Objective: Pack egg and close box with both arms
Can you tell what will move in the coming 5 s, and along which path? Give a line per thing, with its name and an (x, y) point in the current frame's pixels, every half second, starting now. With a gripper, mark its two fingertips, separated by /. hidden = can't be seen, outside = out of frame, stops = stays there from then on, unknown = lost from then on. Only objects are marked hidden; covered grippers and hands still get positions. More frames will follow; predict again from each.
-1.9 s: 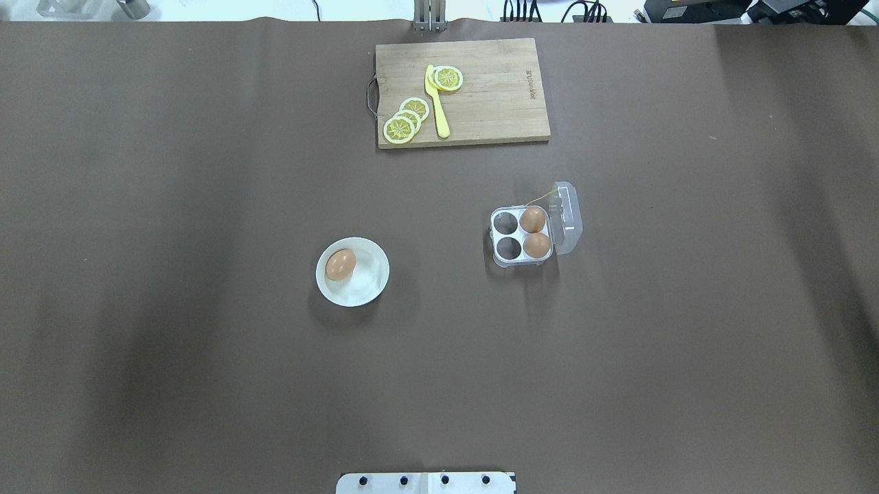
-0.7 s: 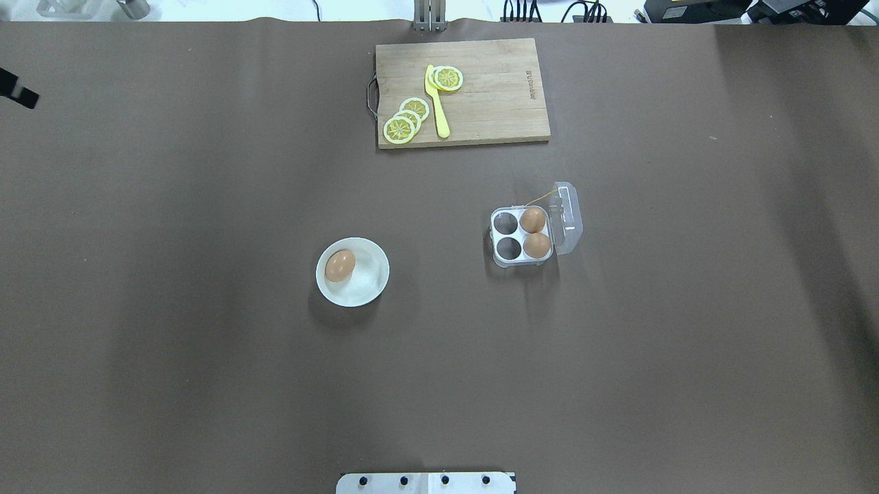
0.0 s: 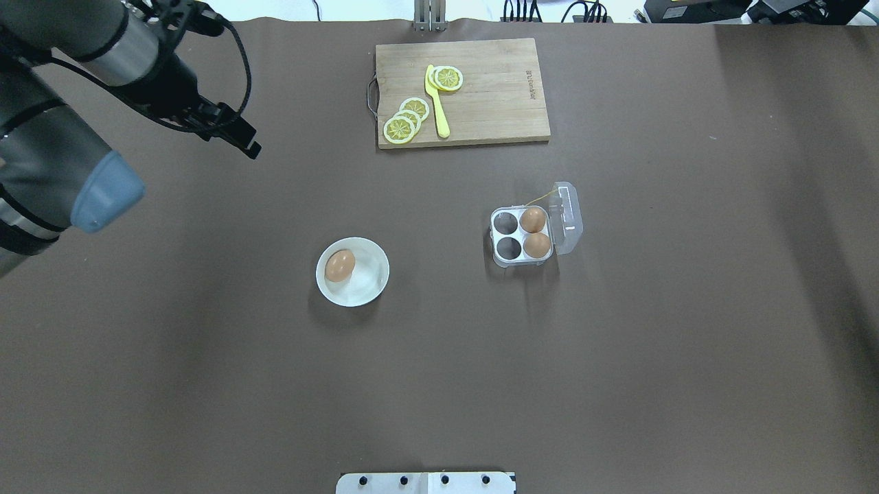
robot's left gripper: (209, 136)/(251, 151) (286, 180)/(326, 197) (326, 216)/(364, 233) (335, 232)/(367, 248) (336, 235)/(367, 250) (327, 242)/(358, 257) (324, 248)/(356, 263) (332, 266)/(364, 282) (335, 272)/(367, 288) stops

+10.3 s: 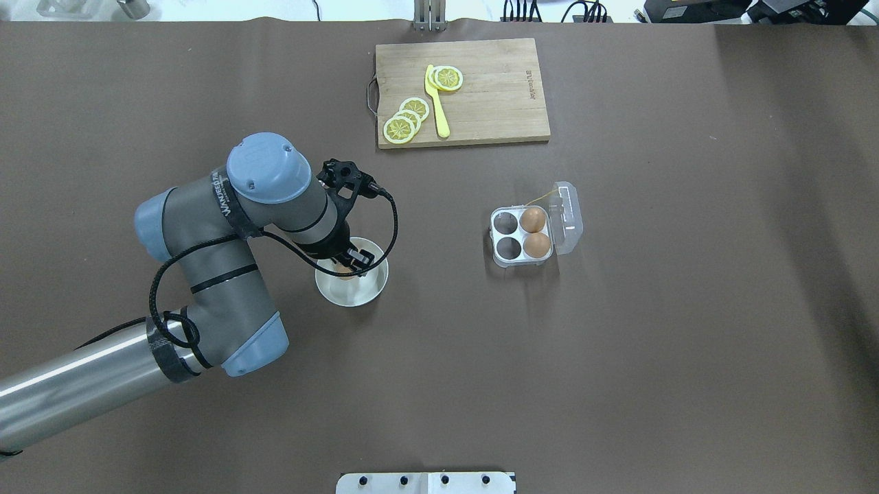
brown egg: (345, 266) (357, 258) (400, 234) (449, 212) (485, 202) (494, 211) (499, 221) (505, 225) (509, 230) (510, 242) (510, 246)
robot's left gripper: (341, 259)/(361, 270) (335, 259)/(356, 271) (385, 228)/(408, 239) (452, 194)/(476, 205) (479, 194)/(503, 204) (488, 202)/(511, 214) (489, 210)/(511, 222) (499, 214)/(520, 228) (500, 218)/(521, 232) (490, 209)/(531, 236) (466, 185)/(511, 210)

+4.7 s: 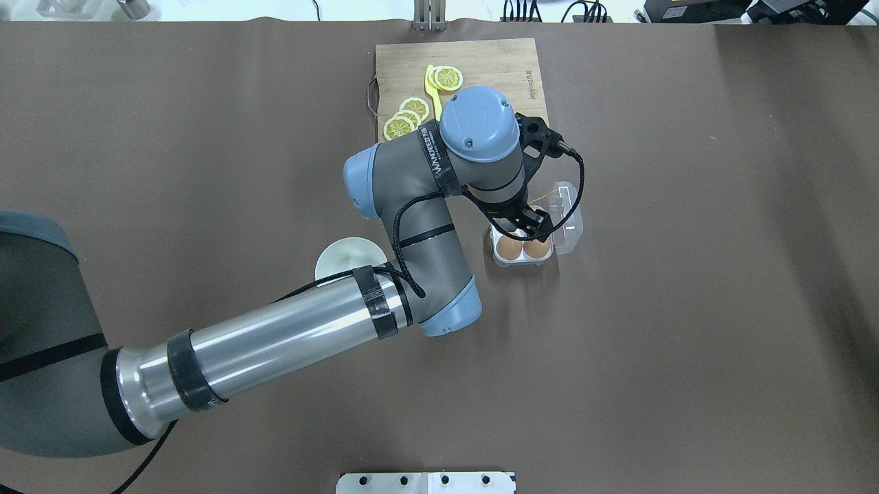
robot's left gripper: (489, 206)/(532, 232) (433, 171)/(478, 195) (261, 154)/(307, 180) (85, 160)/(135, 189) outside/(13, 174) outside outside outside outside outside outside
robot's right gripper: outside outside outside (852, 166)/(865, 160) (805, 169)/(805, 169) (753, 193)/(753, 193) (678, 198)/(678, 198) (617, 198)/(617, 198) (584, 216)/(584, 216) (562, 217)/(562, 217) (531, 191)/(531, 191)

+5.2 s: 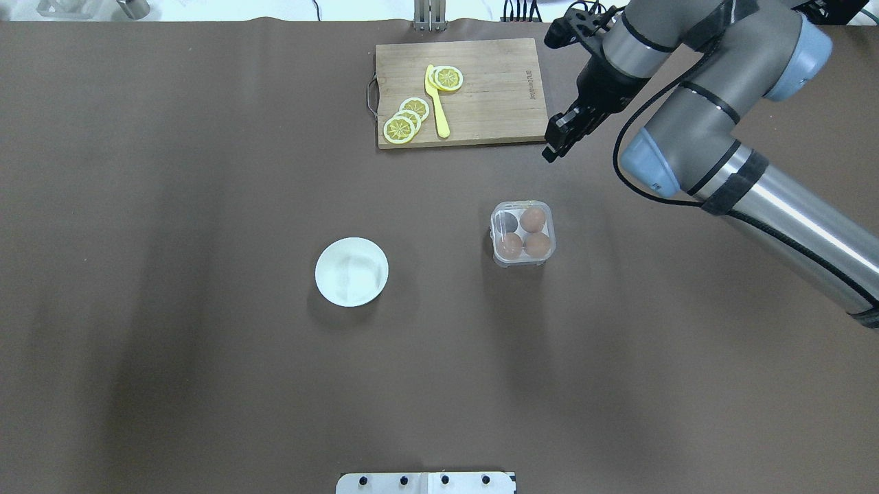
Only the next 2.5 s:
robot's right gripper: (547, 158)/(555, 154) (665, 88)/(704, 77) (786, 84)/(833, 78) outside outside outside

